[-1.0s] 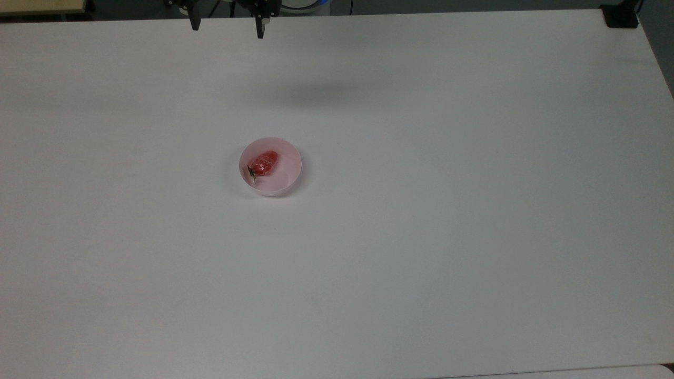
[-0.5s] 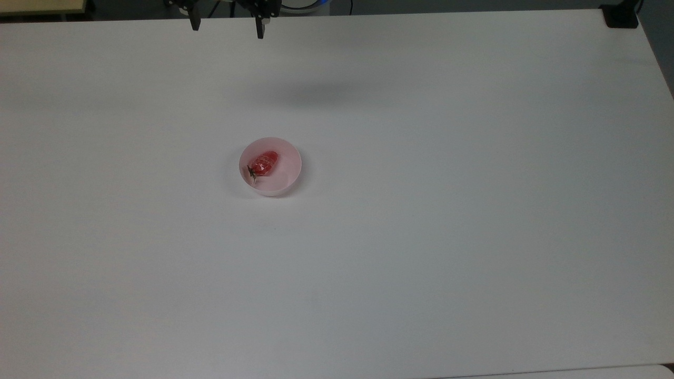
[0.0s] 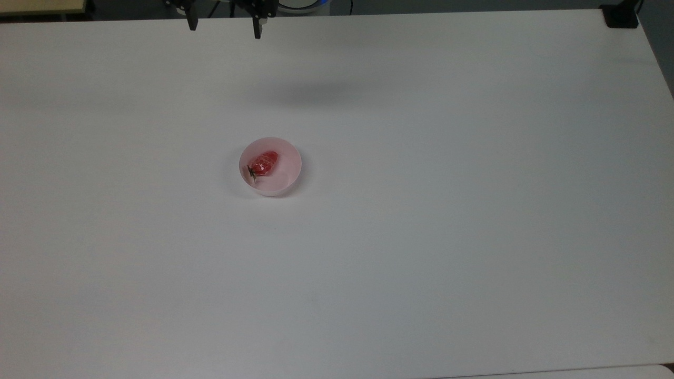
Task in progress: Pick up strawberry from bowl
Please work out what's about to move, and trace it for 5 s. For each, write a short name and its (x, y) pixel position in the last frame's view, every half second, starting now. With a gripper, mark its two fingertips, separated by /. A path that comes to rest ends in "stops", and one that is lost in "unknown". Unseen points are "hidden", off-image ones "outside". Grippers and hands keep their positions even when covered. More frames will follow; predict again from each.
red strawberry: (262, 165) (262, 165) (262, 165) (262, 165) (262, 165) (265, 169) (271, 174) (275, 175) (277, 174) stops
gripper: (197, 30)/(254, 35) (189, 69)/(246, 69) (206, 120)/(254, 126) (242, 151)/(280, 165) (247, 154)/(278, 172) (254, 169)/(283, 188) (263, 172)/(287, 187) (267, 173)/(287, 185) (268, 167)/(292, 180) (271, 166)/(299, 180) (278, 171)/(291, 177)

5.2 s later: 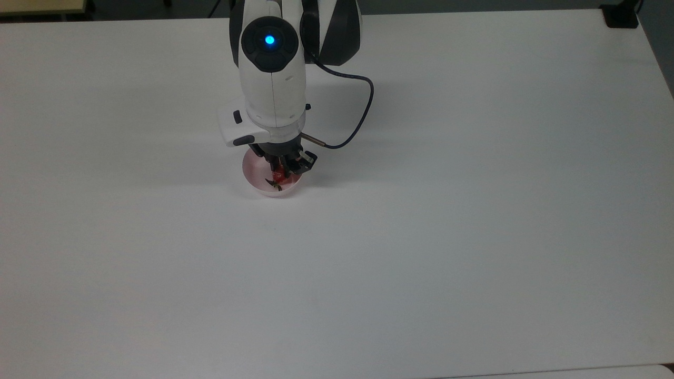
red strawberry: (281, 175) (282, 175) (282, 175) (278, 173) (271, 165) (248, 140) (221, 120) (204, 122) (186, 119) (171, 120) (171, 116)
gripper: (278, 171)/(290, 176) (277, 169)/(288, 175) (267, 167)/(294, 177) (269, 170)/(291, 178) (269, 169)/(287, 175) (243, 135)/(262, 139) (208, 116)/(227, 117) (205, 125)/(223, 126) (173, 120)/(191, 121) (159, 123)/(190, 125) (142, 95)/(189, 101)

